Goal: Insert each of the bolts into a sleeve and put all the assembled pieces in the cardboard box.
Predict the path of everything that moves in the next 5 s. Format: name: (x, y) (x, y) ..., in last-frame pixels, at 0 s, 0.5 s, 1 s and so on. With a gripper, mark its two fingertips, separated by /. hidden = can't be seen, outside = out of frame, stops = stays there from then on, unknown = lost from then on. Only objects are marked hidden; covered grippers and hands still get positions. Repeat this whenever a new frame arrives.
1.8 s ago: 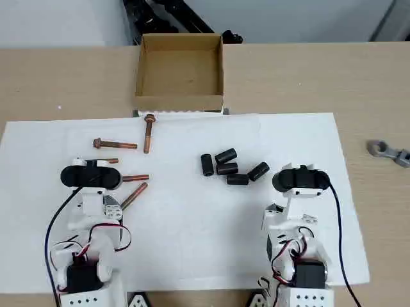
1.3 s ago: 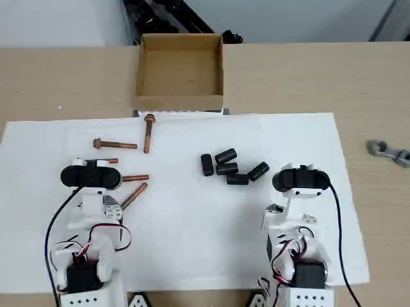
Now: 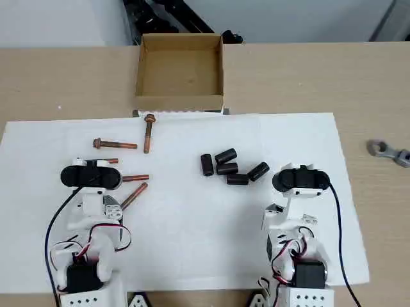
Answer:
copper bolt: (148, 133) (148, 133) (148, 133) (148, 133) (148, 133) (148, 133) (148, 133) (148, 133) (149, 132) (150, 130) (140, 127)
left gripper: (101, 186)/(95, 186) (101, 186)/(95, 186) (102, 188)/(97, 187) (83, 193)/(78, 193) (100, 160)/(94, 158) (127, 144)/(116, 143) (150, 132)/(135, 131) (154, 130)/(141, 130) (156, 130)/(145, 129) (154, 127)/(146, 126) (143, 123)/(136, 122)
right gripper: (284, 189)/(289, 190) (281, 189)/(286, 190) (282, 190)/(287, 191) (284, 191)/(290, 191) (286, 184)/(291, 184) (273, 179)/(280, 178) (262, 175)/(270, 173) (261, 175)/(270, 172) (261, 175)/(270, 172) (259, 176)/(270, 173) (248, 178)/(262, 175)

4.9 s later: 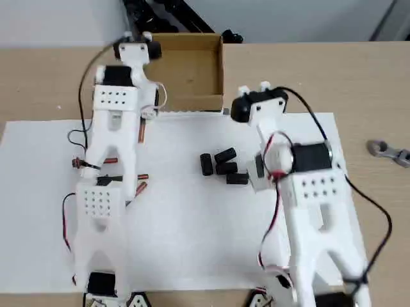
copper bolt: (143, 123) (126, 141) (115, 153) (112, 159) (109, 165) (107, 168) (107, 168) (105, 154) (101, 127) (108, 103) (123, 91)
black sleeve: (207, 164) (207, 164) (207, 164) (206, 164) (206, 164) (205, 164) (203, 162) (205, 138) (209, 114) hidden (242, 170)
left gripper: (147, 120)/(139, 119) (131, 136)/(123, 136) (120, 149)/(111, 148) (117, 154)/(108, 154) (113, 160)/(105, 159) (111, 163)/(103, 162) (111, 163)/(103, 162) (109, 148)/(100, 147) (105, 119)/(96, 119) (113, 94)/(102, 93) (130, 81)/(118, 80)
right gripper: (254, 180)/(268, 177) (224, 172)/(241, 170) (205, 167)/(224, 165) (201, 167)/(220, 165) (198, 167)/(216, 165) (197, 166)/(212, 164) (197, 163)/(209, 161) (198, 141)/(212, 137) (215, 135)/(231, 127) (237, 166)/(254, 157) (231, 172)/(250, 165)

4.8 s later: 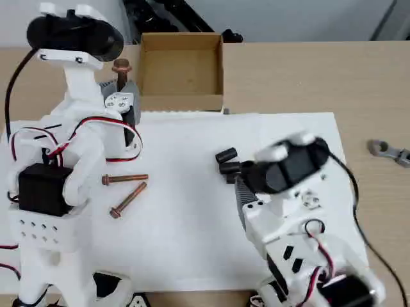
copper bolt: (122, 91) (135, 91) (161, 84) (179, 78) (193, 82) (201, 86) (200, 89) (199, 92) stops
black sleeve: (249, 173) (232, 157) (217, 140) (209, 139) stops
left gripper: (129, 81)/(117, 79) (142, 80)/(130, 78) (168, 74)/(156, 71) (187, 67)/(173, 65) (201, 72)/(188, 70) (209, 77)/(196, 75) (208, 82)/(194, 79) (206, 85)/(193, 83) stops
right gripper: (240, 177)/(258, 170) (221, 159)/(239, 151) (207, 140)/(224, 132) (198, 139)/(216, 130) stops

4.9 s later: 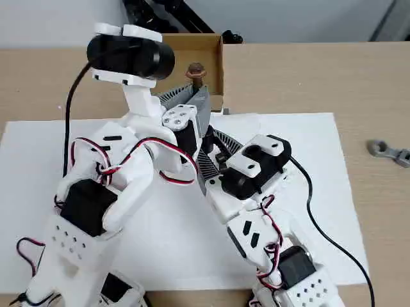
copper bolt: (198, 93) (202, 100) (203, 102) (201, 114) (204, 129) (204, 126) (200, 94) (195, 63) (197, 56) (194, 60) (195, 65)
black sleeve: (208, 139) (208, 140) (207, 140) (206, 141) (207, 141) (205, 127) (198, 92) (192, 56) hidden hidden hidden
left gripper: (206, 86)/(192, 84) (210, 92)/(197, 90) (211, 95)/(197, 92) (209, 105)/(194, 102) (216, 115)/(192, 110) (198, 122)/(170, 117) (144, 123)/(119, 120) (90, 125)/(68, 124) (96, 134)/(76, 132) (97, 130)/(78, 128) (103, 148)/(81, 151)
right gripper: (198, 139)/(215, 130) (197, 139)/(214, 130) (197, 140)/(214, 130) (196, 141)/(213, 131) (197, 141)/(214, 131) (195, 126)/(212, 117) (189, 91)/(205, 83) (183, 55)/(198, 49) (186, 49)/(200, 45) (186, 60)/(204, 56) (197, 77)/(217, 74)

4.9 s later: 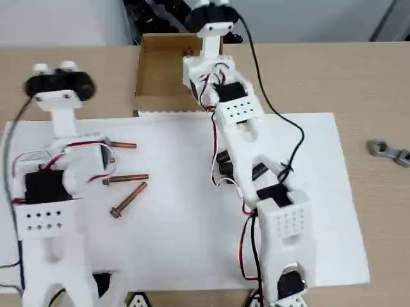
copper bolt: (95, 161) (95, 161) (95, 161) (95, 161) (95, 161) (89, 160) (83, 159) (78, 155) (77, 142) (77, 129) (76, 123)
copper bolt: (126, 179) (126, 179) (126, 179) (126, 179) (126, 179) (125, 183) (124, 188) (124, 191) stops
left gripper: (103, 148)/(81, 150) (101, 146)/(78, 156) (99, 150)/(79, 165) (95, 150)/(78, 169) (92, 150)/(76, 172) (86, 150)/(74, 167) (80, 149)/(71, 161) (76, 146)/(70, 153) (79, 132)/(70, 137) (82, 118)/(70, 120) (83, 112)/(70, 113)
right gripper: (192, 74)/(212, 70) (217, 90)/(238, 88) (241, 119)/(264, 118) (245, 148)/(267, 146) (249, 177)/(271, 173) (249, 176)/(271, 172) (250, 175)/(271, 171) (250, 174)/(271, 171) (249, 169)/(268, 174) (248, 165)/(266, 177) (245, 162)/(263, 178)

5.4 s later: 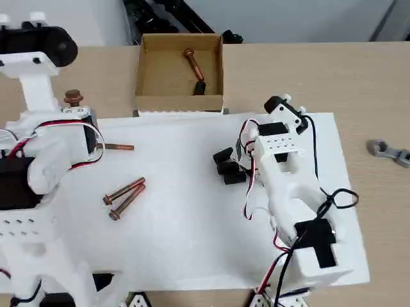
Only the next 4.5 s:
copper bolt: (76, 123) (77, 125) (79, 128) (79, 128) (79, 128) (79, 128) (79, 128) (76, 128) (75, 134) (75, 139)
black sleeve: (256, 170) hidden hidden hidden hidden hidden hidden hidden hidden (249, 208)
left gripper: (83, 112)/(70, 113) (84, 114)/(71, 115) (85, 116)/(72, 117) (85, 116)/(72, 118) (85, 116)/(72, 118) (85, 116)/(72, 118) (85, 116)/(72, 118) (81, 114)/(68, 114) (80, 119)/(67, 120) (79, 125)/(66, 126)
right gripper: (242, 160)/(261, 177) (246, 160)/(261, 174) (251, 161)/(261, 171) (254, 170)/(264, 177) (256, 180)/(268, 185) (251, 192)/(264, 195) (242, 205)/(255, 206) stops

